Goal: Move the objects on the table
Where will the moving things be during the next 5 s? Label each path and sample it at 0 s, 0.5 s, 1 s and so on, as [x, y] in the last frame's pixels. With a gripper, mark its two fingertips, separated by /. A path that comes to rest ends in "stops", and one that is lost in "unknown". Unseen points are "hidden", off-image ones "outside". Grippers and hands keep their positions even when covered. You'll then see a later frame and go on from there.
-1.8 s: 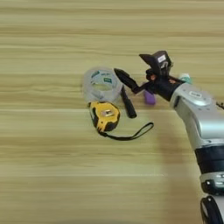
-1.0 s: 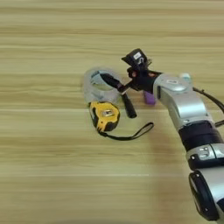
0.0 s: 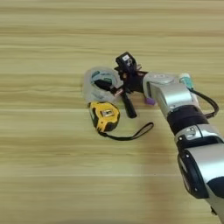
clear tape roll: [103, 86] [101, 88] [100, 89] [99, 88] [105, 82] [119, 77] [135, 74] [150, 73] [166, 68] [192, 50] [222, 50]
yellow and black tape measure: [105, 117] [104, 119] [104, 121] [105, 122] stops
black robot gripper: [95, 82]/[114, 69] [97, 81]/[113, 70] [99, 81]/[111, 72] [99, 77]/[109, 70] [106, 70]/[118, 64] [122, 66]/[135, 62] [140, 63]/[153, 60] [156, 63]/[170, 61] [173, 58]/[188, 57] [201, 40]/[213, 40] outside

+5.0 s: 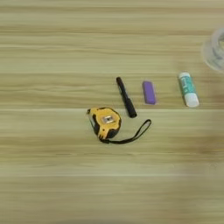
clear tape roll: [222, 50] [222, 72] [221, 82] [218, 90] [212, 93] [209, 94] stops
green and white glue stick: [189, 90] [189, 90] [189, 90] [188, 89] [178, 88] [167, 87] [157, 86] stops
black robot gripper: outside outside outside outside outside [215, 77]/[222, 75] [202, 61]/[222, 59] [174, 57]/[208, 53] [146, 66]/[176, 59] [140, 75]/[169, 70] [142, 78]/[171, 75]

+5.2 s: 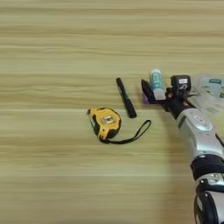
green and white glue stick: [157, 86] [157, 86] [157, 86] [157, 85] [157, 85] [156, 85] [156, 85] [144, 84] [132, 83] [120, 83] [115, 87]
black robot gripper: [142, 79]/[171, 77] [142, 83]/[171, 81] [143, 84]/[171, 82] [146, 84]/[168, 82] [149, 85]/[166, 83] [152, 85]/[163, 83] [152, 84]/[163, 83] [139, 84]/[150, 81] [127, 83]/[137, 79] [114, 82]/[124, 78] [109, 87]/[119, 82]

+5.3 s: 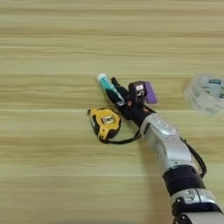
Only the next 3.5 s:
green and white glue stick: [111, 89] [116, 89] [120, 90] [117, 92] [113, 94] [106, 96] [103, 97] [101, 98]
black marker pen: [124, 97] [129, 94] [134, 92] stops
black robot gripper: [106, 89]/[115, 85] [111, 92]/[122, 86] [116, 94]/[128, 87] [111, 95]/[130, 87] [105, 94]/[130, 82] [104, 90]/[130, 79] [104, 87]/[131, 77] [104, 84]/[131, 75]

